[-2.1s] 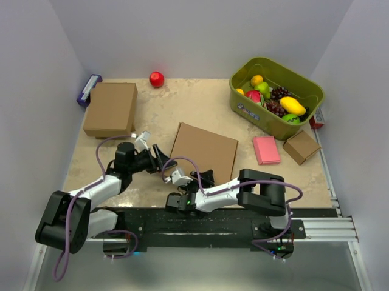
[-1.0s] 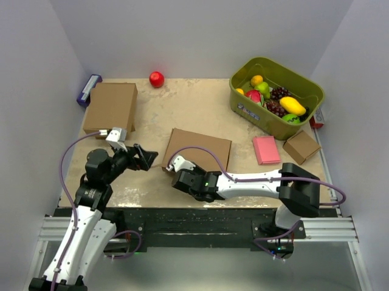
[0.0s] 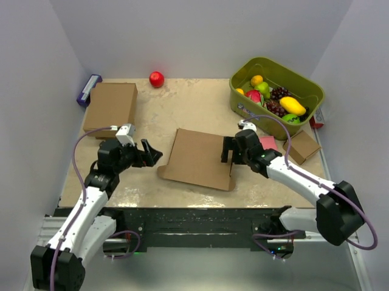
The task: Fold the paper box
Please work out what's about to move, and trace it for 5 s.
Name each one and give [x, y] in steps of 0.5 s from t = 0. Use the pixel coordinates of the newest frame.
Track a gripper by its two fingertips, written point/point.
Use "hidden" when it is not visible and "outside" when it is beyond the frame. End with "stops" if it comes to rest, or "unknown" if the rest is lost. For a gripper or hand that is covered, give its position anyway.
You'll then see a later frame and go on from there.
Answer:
brown cardboard box with flaps: [201, 158] [198, 158] [200, 158] [200, 157] [201, 154] [202, 153] [201, 153] [197, 156] [197, 164] [199, 168] [199, 167]
robot's left gripper: [145, 152]/[161, 153] [148, 147]/[163, 148] [150, 151]/[165, 151] [154, 156]/[167, 154] [164, 159]/[174, 155] [177, 160]/[184, 158] [178, 160]/[184, 156] [173, 164]/[178, 160] [172, 175]/[175, 168] [173, 181]/[174, 172] [174, 179]/[175, 171]
robot's right gripper: [222, 156]/[241, 156] [223, 155]/[231, 158] [231, 152]/[231, 152] [232, 152]/[232, 152] [234, 152]/[234, 152] [234, 152]/[234, 152] [223, 154]/[236, 157] [196, 173]/[213, 159] [182, 195]/[195, 175] [185, 192]/[196, 175] [192, 185]/[198, 176]

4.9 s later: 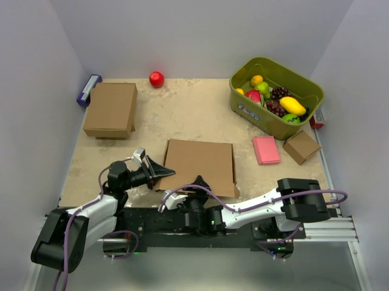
brown cardboard box with flaps: [199, 167] [198, 164] [198, 159] [197, 155] [197, 154] [201, 153] [202, 153] [203, 154] [200, 151] [192, 138] [187, 133]
robot's left gripper: [174, 180]/[175, 172] [174, 174]/[176, 166] [167, 167]/[173, 163] [168, 164]/[171, 160] [169, 163]/[169, 159] [172, 166]/[174, 161] [176, 167]/[179, 161] [179, 159]/[183, 153] [178, 159]/[181, 152] [171, 156]/[167, 146] [166, 149]/[159, 140]
robot's right gripper: [191, 186]/[198, 175] [193, 186]/[198, 176] [198, 178]/[203, 170] [193, 183]/[203, 168] [189, 175]/[204, 163] [194, 172]/[207, 163] [196, 170]/[206, 163] [196, 171]/[205, 163] [184, 176]/[202, 162] [231, 144]/[256, 141] [227, 146]/[250, 137]

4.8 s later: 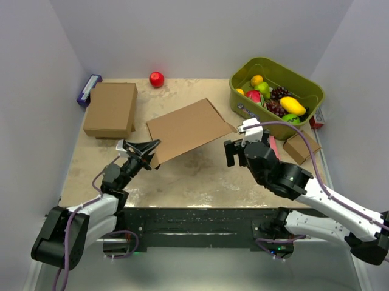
brown cardboard box with flaps: [187, 133] [188, 133] [190, 136] [192, 141] [188, 149] [186, 153] [187, 152] [188, 150] [189, 151] [188, 150] [186, 144]
robot's left gripper: [166, 149]/[159, 140] [167, 150]/[160, 141] [168, 153]/[162, 143] [171, 157]/[165, 147] [173, 164]/[167, 149] [174, 173]/[170, 154] [173, 167]/[169, 151] [173, 166]/[170, 154] [173, 168]/[169, 152] [169, 167]/[164, 150] [169, 160]/[167, 148]
robot's right gripper: [228, 148]/[252, 141] [223, 145]/[246, 135] [221, 145]/[242, 132] [222, 148]/[230, 141] [219, 156]/[225, 151] [217, 160]/[222, 156] [217, 161]/[223, 156] [220, 157]/[226, 154] [224, 157]/[224, 157] [225, 159]/[225, 159] [217, 169]/[231, 161]

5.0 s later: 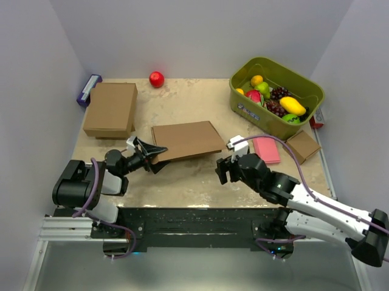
brown cardboard box with flaps: [186, 143] [187, 144] [188, 148] [188, 149] [187, 147] [186, 145] [186, 145] [190, 144] [202, 143] [211, 147] [216, 154]
robot's left gripper: [169, 159]/[167, 148] [170, 162]/[167, 151] [169, 167]/[166, 155] [170, 167]/[166, 154] [169, 165]/[166, 152] [169, 162]/[165, 150] [170, 162]/[165, 150] [172, 166]/[166, 149] [172, 168]/[168, 151] [170, 165]/[170, 157] [158, 145]/[168, 146]
robot's right gripper: [216, 169]/[232, 161] [227, 128]/[246, 130] [228, 140]/[236, 151] [223, 141]/[227, 155] [218, 136]/[222, 150] [212, 135]/[216, 150] [210, 137]/[213, 149] [215, 137]/[218, 147] [224, 137]/[228, 147] [240, 135]/[244, 146] [239, 140]/[245, 153]

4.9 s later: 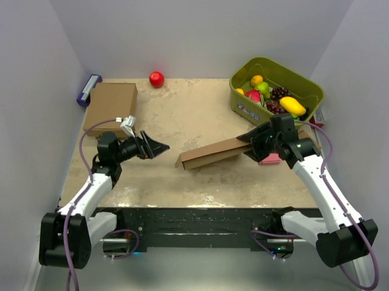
robot's left gripper: [158, 145]/[168, 146] [153, 146]/[165, 147] [149, 145]/[163, 147] [145, 141]/[160, 144] [143, 137]/[162, 145] [149, 148]/[165, 157] [160, 154]/[176, 164] [170, 159]/[185, 167] [173, 159]/[178, 161] [174, 155]/[174, 155] [174, 149]/[174, 149]
robot's right gripper: [239, 140]/[245, 152] [236, 136]/[244, 148] [232, 129]/[245, 147] [239, 113]/[254, 129] [246, 122]/[266, 124] [244, 128]/[263, 124] [243, 128]/[256, 124] [245, 125]/[249, 124] [244, 125]/[245, 125] [243, 127]/[243, 127] [244, 134]/[244, 134]

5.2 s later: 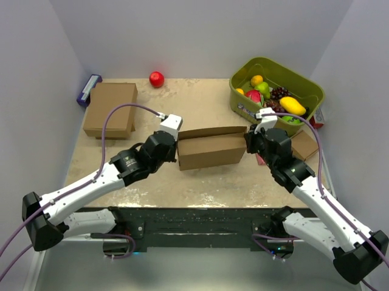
robot's left gripper: [175, 145]/[175, 145] [178, 139]/[178, 139] [179, 137]/[179, 137] [180, 138]/[180, 138] [180, 138]/[180, 138] stops
robot's right gripper: [244, 135]/[244, 135] [244, 135]/[244, 135] [244, 135]/[244, 135] [247, 135]/[247, 135] [249, 133]/[249, 133] [250, 133]/[250, 133] [248, 133]/[248, 133] [248, 137]/[248, 137] [243, 146]/[259, 147] [247, 144]/[258, 144] [252, 144]/[256, 144]

